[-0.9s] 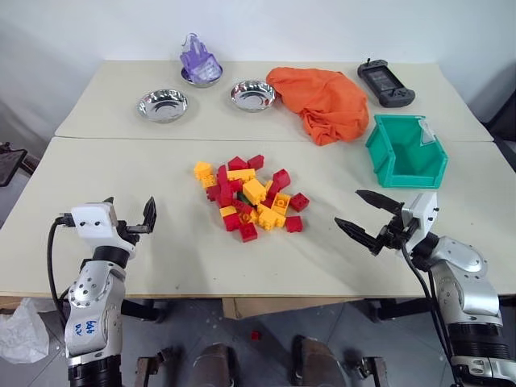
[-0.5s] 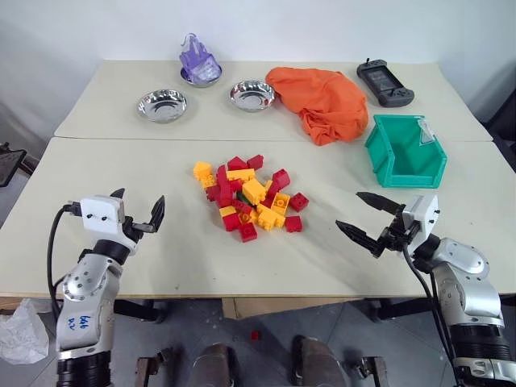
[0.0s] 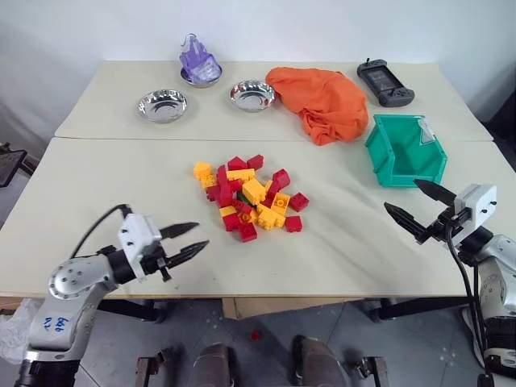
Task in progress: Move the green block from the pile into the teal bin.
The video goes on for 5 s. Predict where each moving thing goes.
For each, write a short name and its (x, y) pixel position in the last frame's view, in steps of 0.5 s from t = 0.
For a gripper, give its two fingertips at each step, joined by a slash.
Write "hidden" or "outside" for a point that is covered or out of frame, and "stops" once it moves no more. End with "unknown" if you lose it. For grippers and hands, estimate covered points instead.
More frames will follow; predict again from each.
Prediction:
green block: (245, 198) hidden (249, 195) (245, 196) (249, 195) (248, 195) (244, 194) (263, 181) (339, 213) (347, 224) (348, 225)
yellow square block: (254, 191) (256, 191) (280, 146) (274, 151) (278, 152) (277, 152) (276, 152) (283, 152) stops
long yellow block: (241, 175) (243, 175) (239, 160) (235, 160) (239, 160) (238, 160) (236, 160) (243, 159) stops
red block: (237, 164) (239, 164) (231, 148) (226, 148) (231, 148) (230, 148) (228, 148) hidden (236, 147) stops
red block: (256, 162) (257, 162) (255, 152) (251, 152) (255, 151) (254, 151) (253, 151) (260, 151) stops
red block: (214, 192) (215, 192) hidden (188, 185) (193, 183) (192, 183) hidden (199, 181) stops
yellow and red block: (230, 218) hidden (231, 218) (225, 226) (228, 227) (227, 228) (226, 228) (232, 226) stops
left gripper: (199, 223)/(210, 240) (273, 214)/(275, 217) (240, 174)/(241, 177) (207, 197)/(207, 200) (185, 198)/(203, 222) (231, 185)/(247, 213) (247, 184)/(257, 203) (267, 167)/(274, 184) (348, 200)/(350, 220) (324, 183)/(328, 213) (244, 196)/(249, 233)
right gripper: (384, 202)/(414, 180) (356, 203)/(385, 177) (352, 202)/(381, 176) (346, 203)/(373, 176) (345, 204)/(370, 178) (346, 209)/(371, 183) (347, 212)/(374, 186) (351, 214)/(378, 188) (403, 249)/(447, 231) (375, 251)/(413, 229) (346, 238)/(379, 222)

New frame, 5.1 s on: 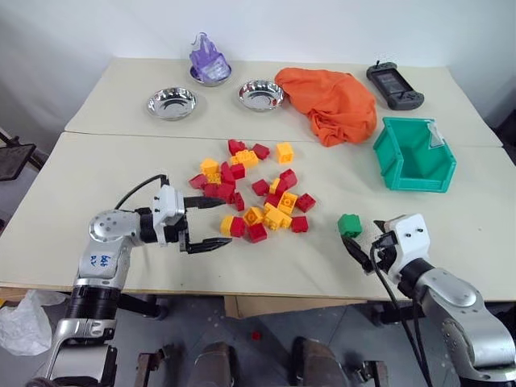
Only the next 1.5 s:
green block: (349, 225) (352, 220) (414, 156) (404, 152)
left gripper: (227, 201)/(232, 239) (241, 206)/(248, 247) (238, 176)/(259, 206) (231, 172)/(255, 202)
right gripper: (341, 235)/(373, 221) (342, 224)/(364, 221) (399, 162)/(427, 160) (400, 152)/(427, 153)

